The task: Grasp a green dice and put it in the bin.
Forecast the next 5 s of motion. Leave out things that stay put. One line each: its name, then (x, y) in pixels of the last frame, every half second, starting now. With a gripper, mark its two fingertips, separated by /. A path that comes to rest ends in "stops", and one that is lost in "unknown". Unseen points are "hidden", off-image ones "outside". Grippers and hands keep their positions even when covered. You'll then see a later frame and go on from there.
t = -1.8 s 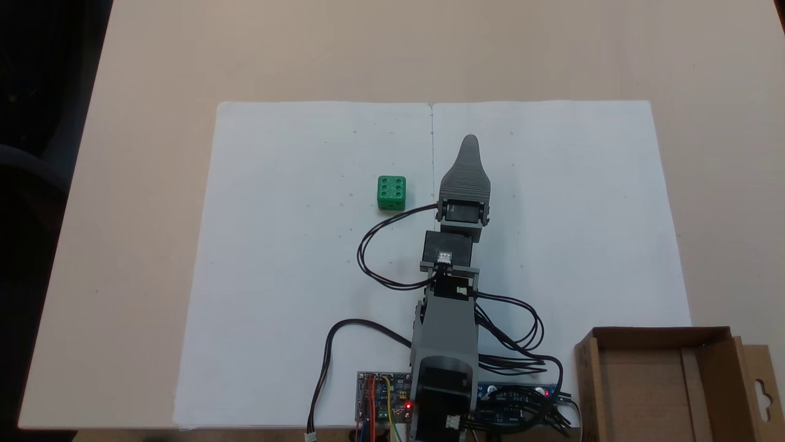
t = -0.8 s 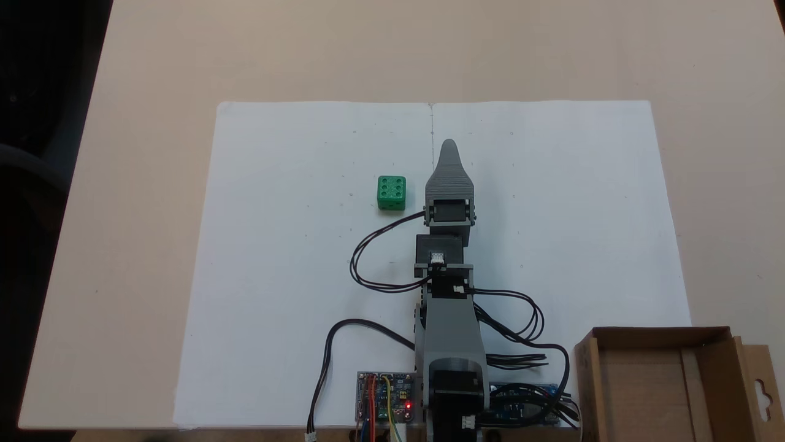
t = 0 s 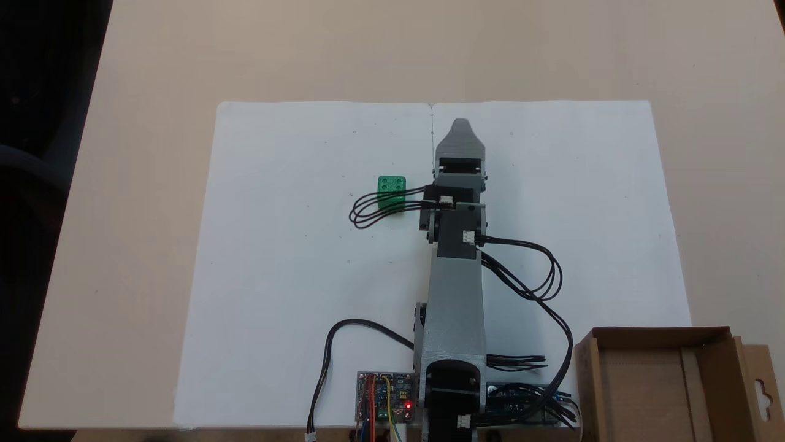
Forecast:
gripper: (460, 117)/(456, 155) (438, 167)/(433, 208) (424, 165)/(417, 202) (413, 155)/(405, 193) (407, 164)/(400, 201) (403, 163)/(396, 199) (398, 169)/(391, 203) (398, 171)/(390, 205) (397, 174)/(390, 206) (399, 177)/(392, 205) (399, 182)/(394, 204)

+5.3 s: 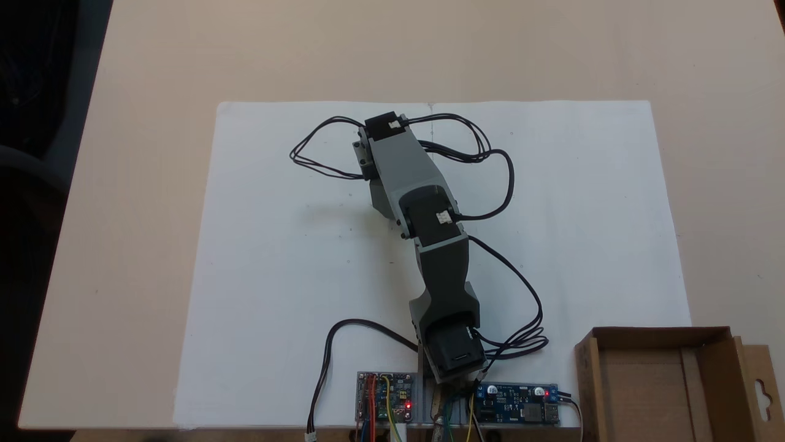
gripper: (397, 182)/(392, 205) (394, 185)/(390, 203) (448, 157)/(438, 174) (586, 119)/(568, 134) (682, 170)/(659, 184) (745, 291)/(717, 298) (747, 370)/(717, 373) (723, 387)/(691, 390) (741, 362)/(690, 370) outside/(734, 261) (687, 56)/(652, 98)

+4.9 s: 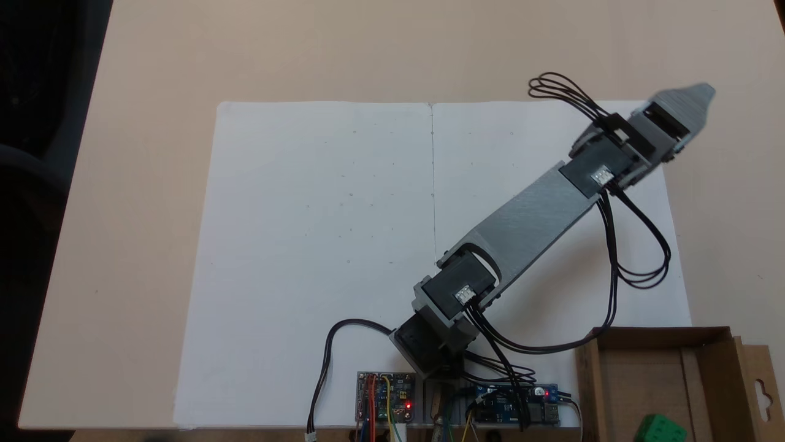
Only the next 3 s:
gripper: (717, 81)/(677, 120) (552, 12)/(534, 58) (464, 96)/(457, 133) (448, 151)/(444, 182) (450, 145)/(445, 167) (454, 142)/(449, 151) (454, 142)/(449, 151)

